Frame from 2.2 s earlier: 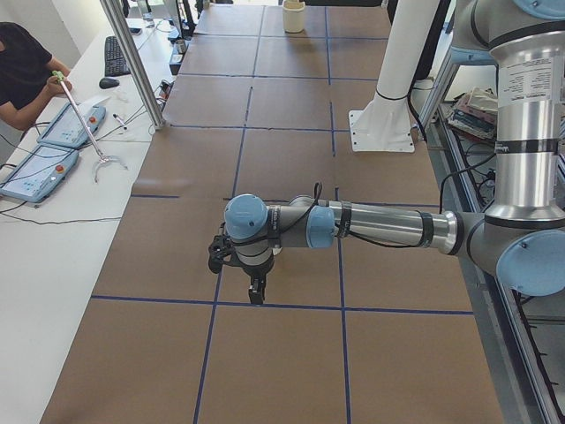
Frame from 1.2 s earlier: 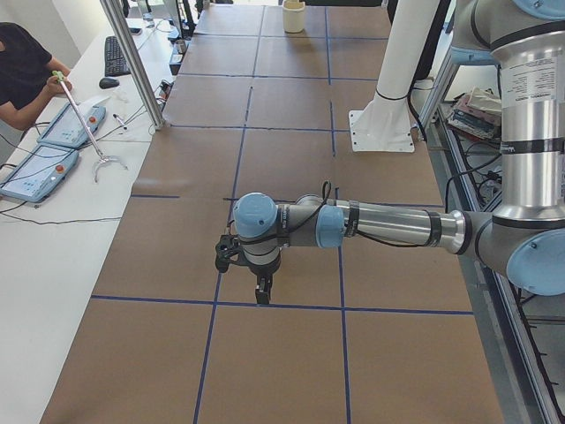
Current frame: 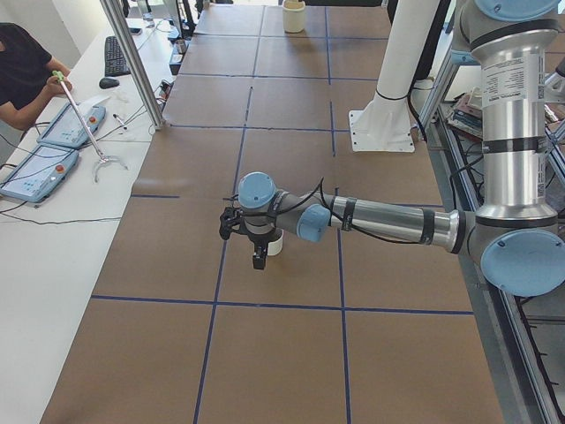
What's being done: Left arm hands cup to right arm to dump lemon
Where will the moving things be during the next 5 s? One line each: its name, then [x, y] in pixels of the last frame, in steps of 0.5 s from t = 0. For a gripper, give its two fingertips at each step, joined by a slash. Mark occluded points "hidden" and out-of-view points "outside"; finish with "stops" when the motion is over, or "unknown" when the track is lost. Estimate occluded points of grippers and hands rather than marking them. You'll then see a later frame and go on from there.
white cup with handle: [271, 241] [271, 241] [270, 239] [266, 229] [259, 212] [245, 168] [245, 133] [250, 108] [256, 99] [262, 90] [268, 84]
robot's left gripper: [262, 265]/[267, 238] [269, 251]/[274, 227] [268, 256]/[272, 232] [268, 255]/[270, 242] [259, 221]/[259, 220] [244, 175]/[244, 174] [250, 131]/[250, 130] [250, 109]/[250, 108] [258, 98]/[257, 98] [266, 89]/[265, 89] [272, 86]/[272, 85]
robot's right gripper: [304, 5]/outside [304, 9]/[301, 3] [303, 11]/[300, 4] [302, 12]/[298, 6] [293, 24]/[288, 17] [278, 40]/[273, 34] [271, 60]/[264, 52] [277, 78]/[269, 69] [282, 88]/[274, 75] stops

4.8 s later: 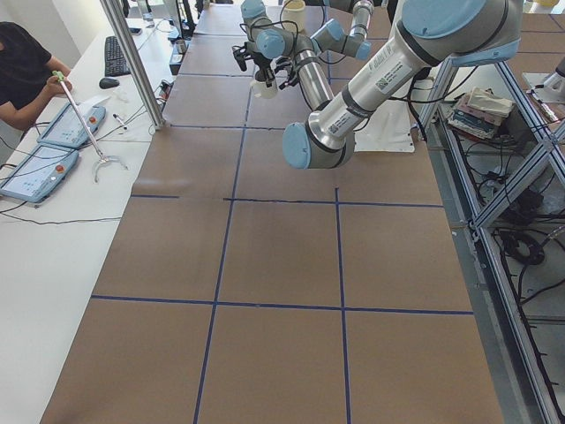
white cup with handle: [266, 85] [270, 83] [273, 81] [275, 80] [276, 79] [277, 78] hidden hidden hidden hidden hidden
robot's left gripper: [270, 87]/[269, 87] [275, 85]/[275, 85] [280, 83]/[279, 82] [283, 81]/[283, 80] [284, 80]/[283, 79] [285, 75]/[279, 61] [284, 76]/[277, 60] [284, 81]/[277, 64] stops
robot's right gripper: [281, 90]/[273, 78] [281, 91]/[273, 78] [281, 90]/[273, 78] [282, 91]/[274, 78] [283, 91]/[276, 80] [284, 91]/[277, 79] [287, 75]/[281, 63] [283, 51]/[280, 41] [282, 31]/[282, 28] [288, 12]/[289, 12] outside/[290, 7]

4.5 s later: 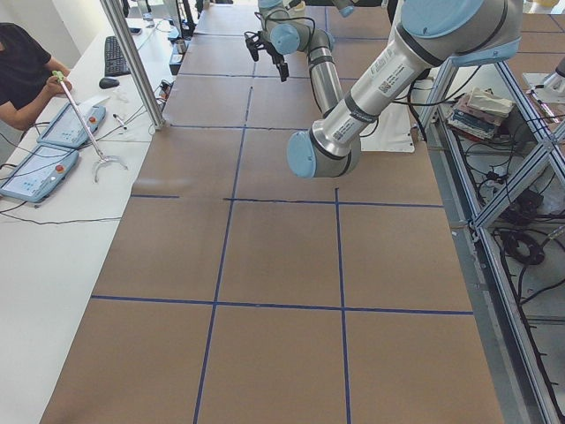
white cup with handle: hidden hidden hidden hidden hidden hidden hidden hidden hidden [241, 14] [242, 32]
robot's right gripper: [287, 13]/[288, 13] outside/[290, 7] outside/[286, 1] outside outside outside outside outside outside/[263, 2] [242, 3]/[248, 17] [241, 32]/[243, 34]

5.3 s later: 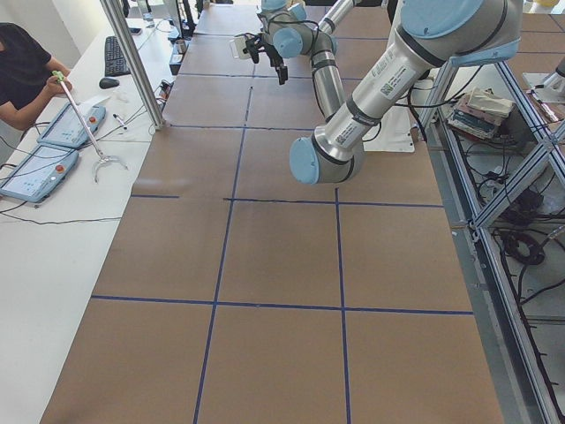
white cup with handle: [243, 47] [252, 68] [259, 81] [263, 84] [265, 85] [267, 86] [267, 86] [266, 85] [266, 84] [264, 87] [260, 92]
robot's left gripper: [282, 84]/[274, 68] [277, 81]/[270, 64] [274, 79]/[267, 63] [277, 85]/[270, 71] [276, 86]/[270, 74] [275, 88]/[270, 78] [275, 89]/[271, 80] [274, 87]/[272, 83] [274, 85]/[273, 84] [273, 79]/[273, 79] [263, 71]/[262, 70]
robot's right gripper: [246, 53]/[245, 49] [255, 79]/[251, 70] [263, 95]/[259, 84] [264, 96]/[260, 84] [269, 97]/[265, 85] [271, 98]/[267, 86] [271, 97]/[267, 85] [270, 96]/[266, 84] [269, 96]/[266, 84] [274, 101]/[270, 87] [275, 103]/[271, 89]

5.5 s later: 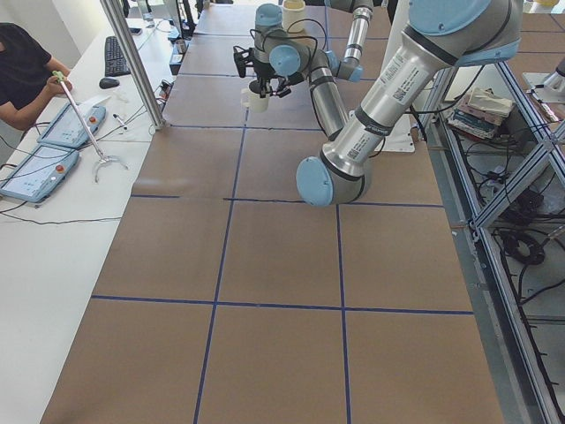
white cup with handle: [257, 96] [259, 140] [262, 185] [264, 217] [267, 230] [270, 242] stops
robot's left gripper: [263, 98]/[263, 98] [258, 145]/[258, 144] [264, 194]/[264, 193] [266, 227]/[266, 226] [272, 241]/[272, 239] [273, 249]/[273, 248] [268, 245]/[268, 243] [265, 246]/[265, 235] [256, 254]/[257, 229] [243, 265]/[247, 238] [245, 282]/[251, 253]
robot's right gripper: [269, 97]/[266, 82] [258, 88]/[255, 74] [248, 76]/[244, 64] [247, 57]/[244, 48] [248, 35]/[246, 29] [253, 19]/[252, 16] [257, 15]/[256, 12] [262, 16]/[260, 13] [266, 16]/[264, 13] [274, 18]/[272, 13] [289, 19]/[288, 14]

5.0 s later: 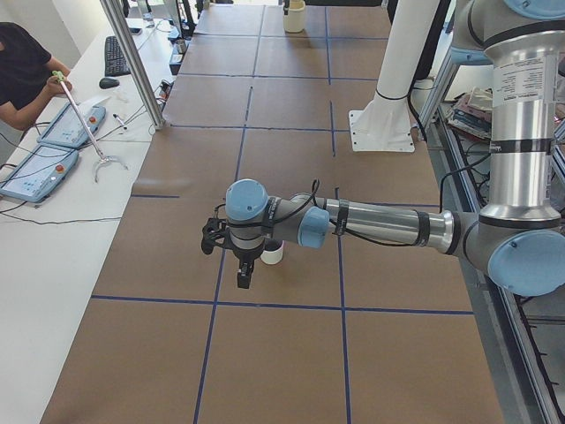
robot's left gripper: [246, 283]/[252, 253] [252, 291]/[259, 260] [262, 288]/[266, 257] [269, 285]/[272, 253] [276, 279]/[279, 248] [277, 278]/[280, 246] [277, 277]/[280, 246] [275, 273]/[279, 241] stops
robot's right gripper: [290, 18]/[289, 14] [296, 7]/[296, 1] [304, 6]/[303, 0] [301, 6]/[301, 0] [298, 5]/outside stops

